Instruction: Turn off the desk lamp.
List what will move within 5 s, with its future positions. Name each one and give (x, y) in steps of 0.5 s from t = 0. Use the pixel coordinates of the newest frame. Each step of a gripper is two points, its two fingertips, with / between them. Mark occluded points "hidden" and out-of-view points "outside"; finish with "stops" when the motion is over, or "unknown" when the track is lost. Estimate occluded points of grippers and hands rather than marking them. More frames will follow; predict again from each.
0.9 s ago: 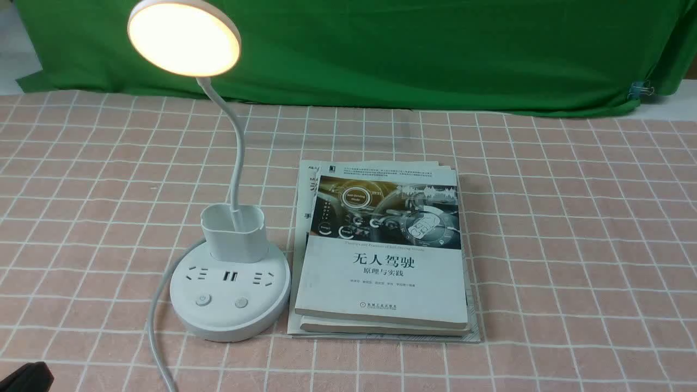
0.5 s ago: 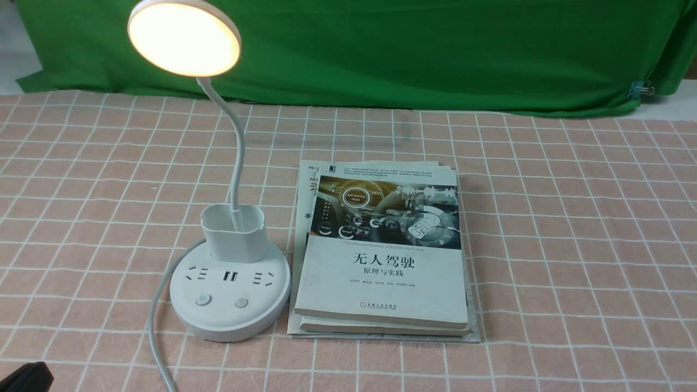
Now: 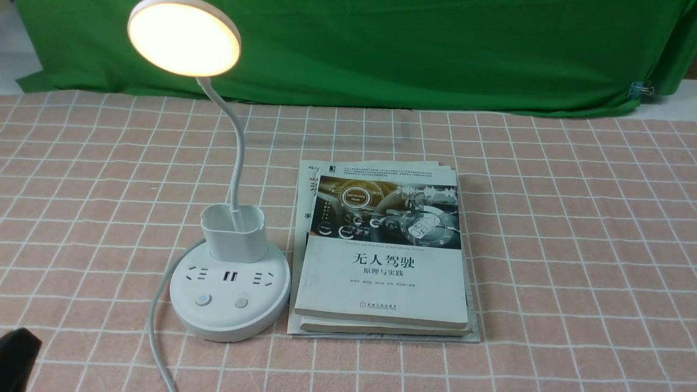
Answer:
robot's left gripper: outside outside (81, 314)/(82, 314) (223, 288)/(223, 288) (239, 292)/(239, 293) (240, 293)/(241, 294) (239, 287)/(240, 288) (241, 272)/(241, 272) (242, 292)/(243, 292) (222, 271)/(222, 271) (147, 285)/(147, 286)

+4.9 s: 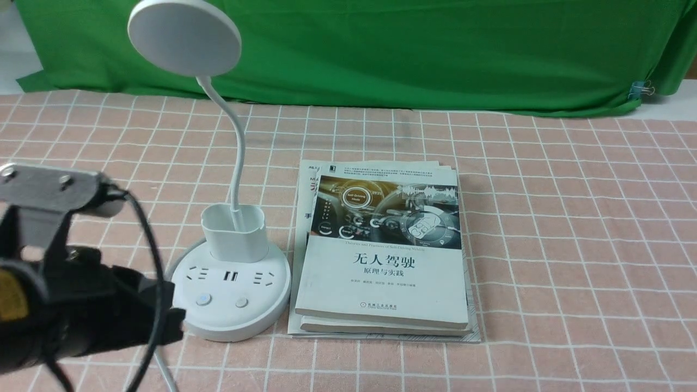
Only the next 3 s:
robot's left gripper: (163, 281)/(164, 281) (111, 318)/(111, 319) (62, 312)/(62, 312) (9, 368)/(10, 368) stops

